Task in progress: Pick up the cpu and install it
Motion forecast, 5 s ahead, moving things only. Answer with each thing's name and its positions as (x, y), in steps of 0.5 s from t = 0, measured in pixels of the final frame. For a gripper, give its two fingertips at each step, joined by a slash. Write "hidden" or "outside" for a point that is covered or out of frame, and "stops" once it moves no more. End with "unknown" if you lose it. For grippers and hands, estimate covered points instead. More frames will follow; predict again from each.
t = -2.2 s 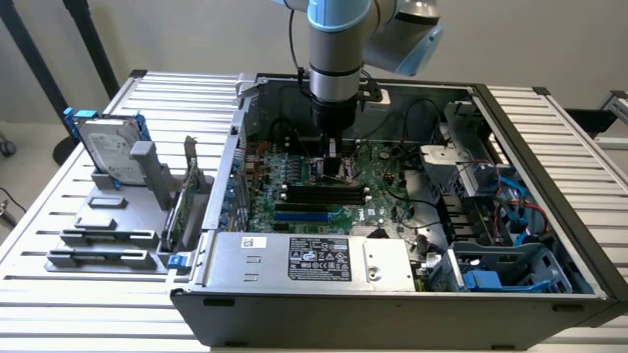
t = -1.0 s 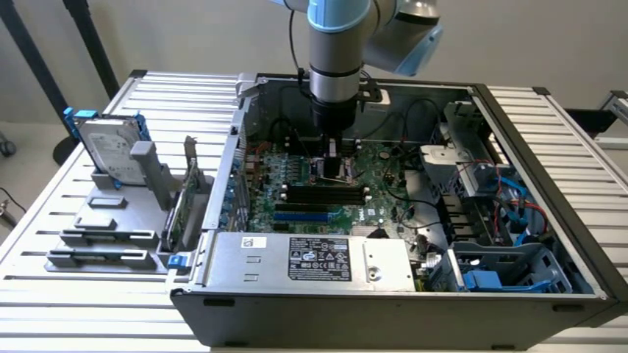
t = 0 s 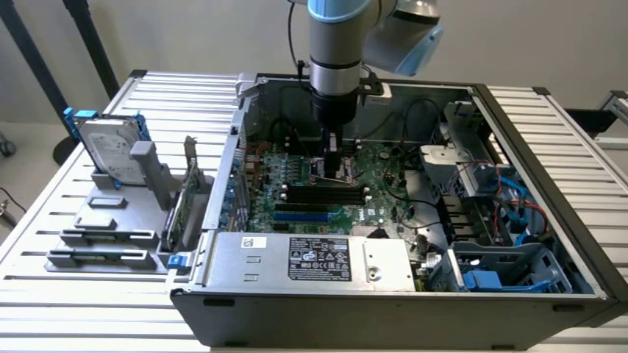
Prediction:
gripper: (330, 179)/(329, 160) (329, 176)/(328, 157) (324, 173)/(324, 153) (318, 169)/(318, 156) (312, 165)/(312, 158) (311, 161)/(311, 161) (311, 161)/(311, 161) (311, 161)/(311, 161) (311, 161)/(311, 161) (321, 162)/(321, 162) (334, 159)/(334, 159)

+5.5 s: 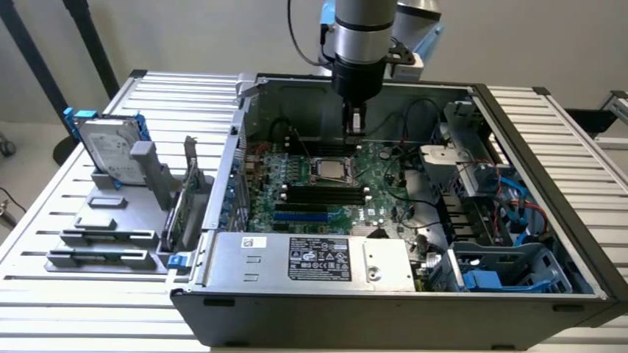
metal CPU socket retention frame: (360, 163) (360, 163) (360, 163) (360, 163) (360, 163) (360, 163) (360, 163) (360, 162) (358, 161) (354, 159) (348, 158)
gripper: (348, 153)/(348, 153) (361, 152)/(361, 152) (374, 152)/(373, 152) (386, 153)/(386, 152) (393, 153)/(393, 153) (388, 152)/(388, 152) (386, 157)/(386, 157) (381, 159)/(381, 158) (377, 157)/(377, 157) (371, 156)/(371, 156) (360, 155)/(360, 155)

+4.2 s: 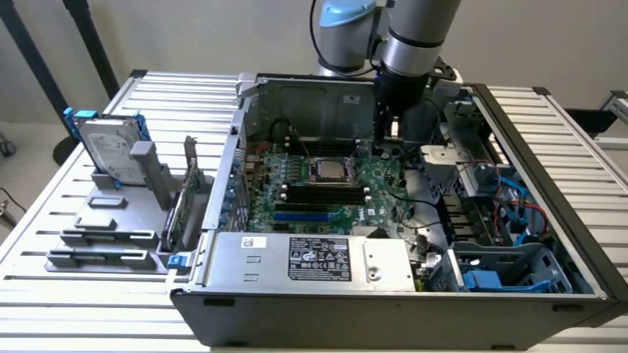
metal CPU socket retention frame: (357, 160) (352, 159) (344, 160) (334, 166) stops
gripper: (376, 157)/(376, 156) (366, 156)/(366, 156) (356, 155)/(356, 155) (346, 155)/(346, 155) (334, 155)/(334, 155) (324, 156)/(324, 156) (316, 156)/(316, 155) (314, 157)/(314, 156) (313, 160)/(313, 160) stops

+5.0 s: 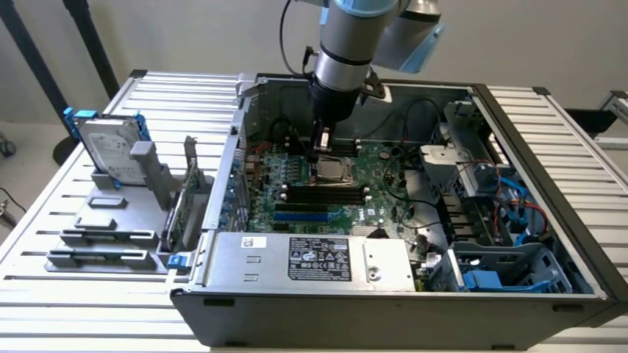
gripper: (312, 164)/(312, 164) (312, 165)/(312, 165) (311, 166)/(311, 166) (314, 167)/(314, 167) (313, 168)/(313, 168) (311, 169)/(311, 169) (311, 170)/(311, 170) (310, 169)/(310, 168) (306, 165)/(306, 165) (298, 163)/(298, 163) (298, 163)/(298, 163)

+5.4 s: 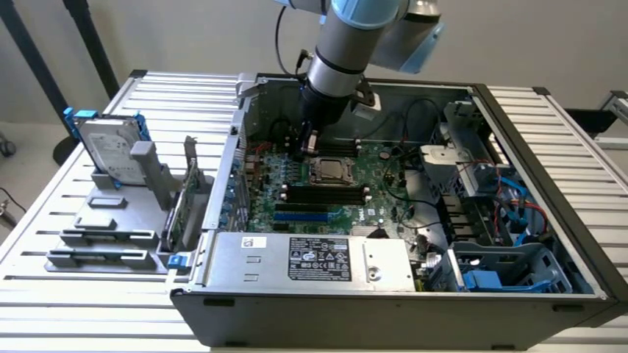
gripper: (298, 163)/(298, 162) (298, 163)/(298, 162) (296, 162)/(296, 162) (295, 161)/(295, 161) (296, 160)/(296, 160) (297, 159)/(297, 158) (294, 157)/(294, 157) (293, 155)/(293, 154) (294, 153)/(295, 152) stops

